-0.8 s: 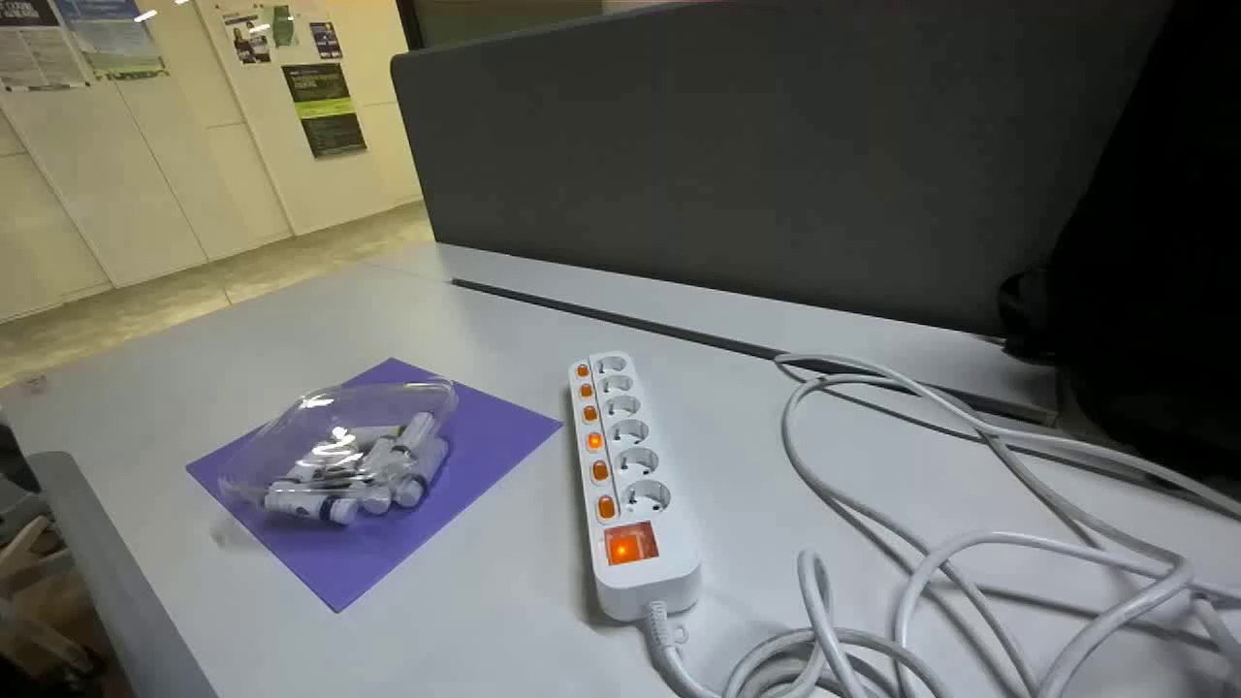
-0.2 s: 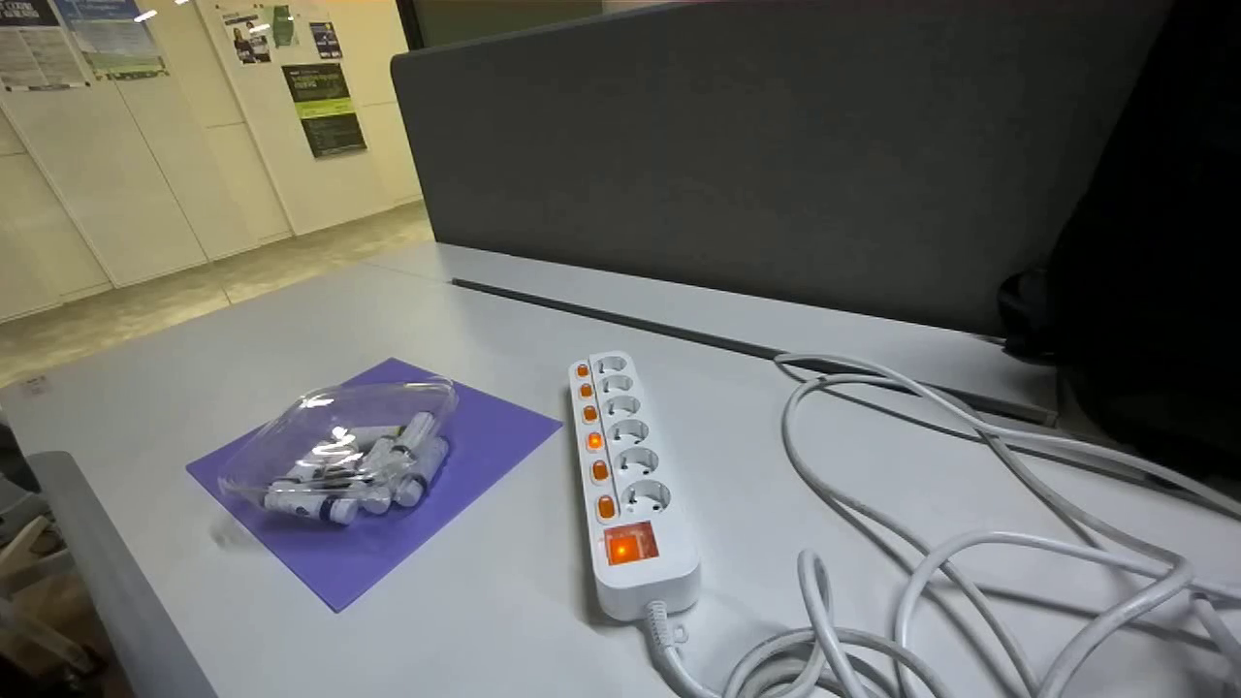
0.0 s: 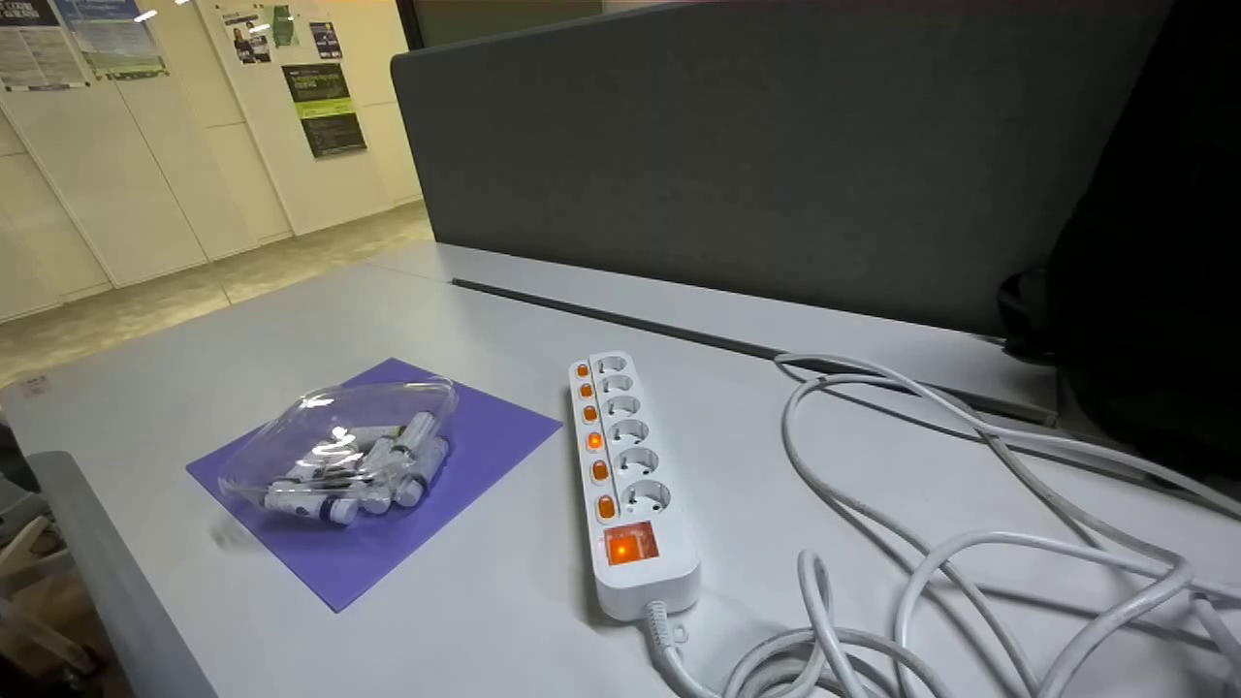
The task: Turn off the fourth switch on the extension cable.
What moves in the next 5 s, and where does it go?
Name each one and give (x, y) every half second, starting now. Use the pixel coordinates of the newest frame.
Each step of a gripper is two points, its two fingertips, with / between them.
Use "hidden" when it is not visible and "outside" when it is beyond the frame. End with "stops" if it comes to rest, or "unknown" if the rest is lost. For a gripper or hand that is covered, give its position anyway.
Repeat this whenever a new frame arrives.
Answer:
black robot gripper: outside outside outside outside (506, 91)/(500, 93) (513, 107)/(507, 109) (533, 157)/(527, 159) (582, 237)/(576, 237) (603, 317)/(597, 315) (606, 357)/(600, 355) (606, 391)/(600, 389)

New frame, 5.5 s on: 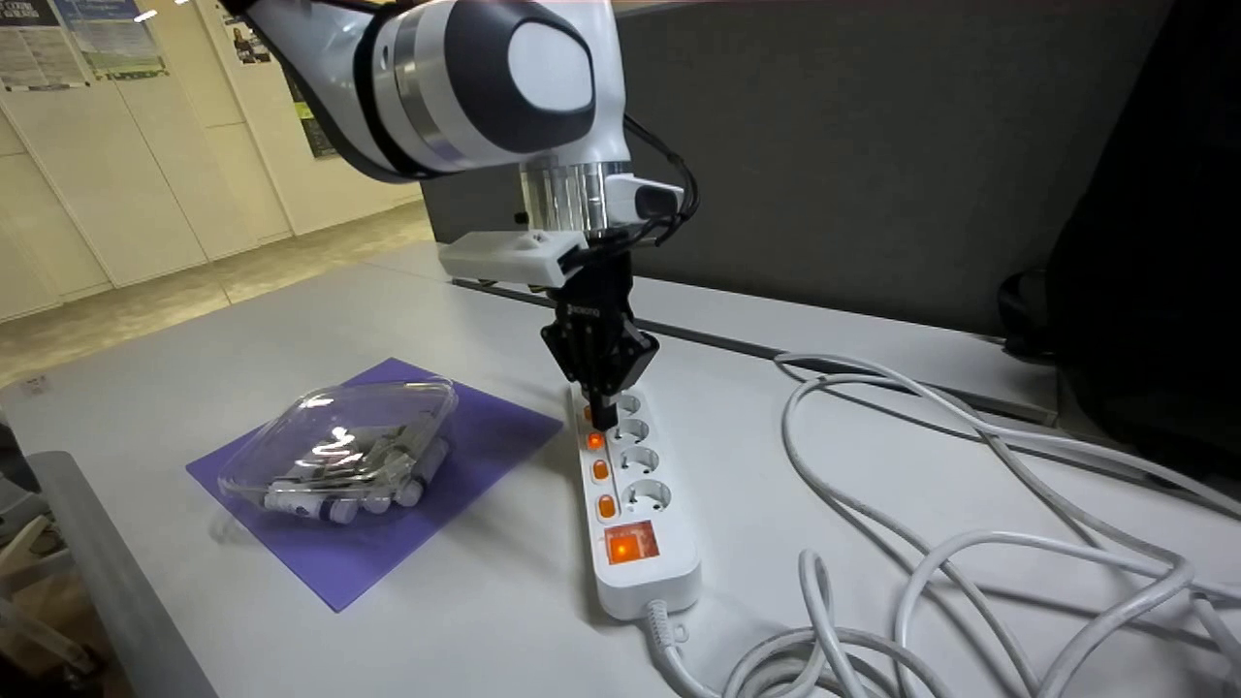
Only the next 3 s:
black robot gripper: (607, 427)/(601, 425) (606, 427)/(600, 425) (589, 438)/(583, 434) (568, 450)/(563, 448) (572, 450)/(566, 447) (576, 450)/(571, 446) (583, 457)/(577, 453)

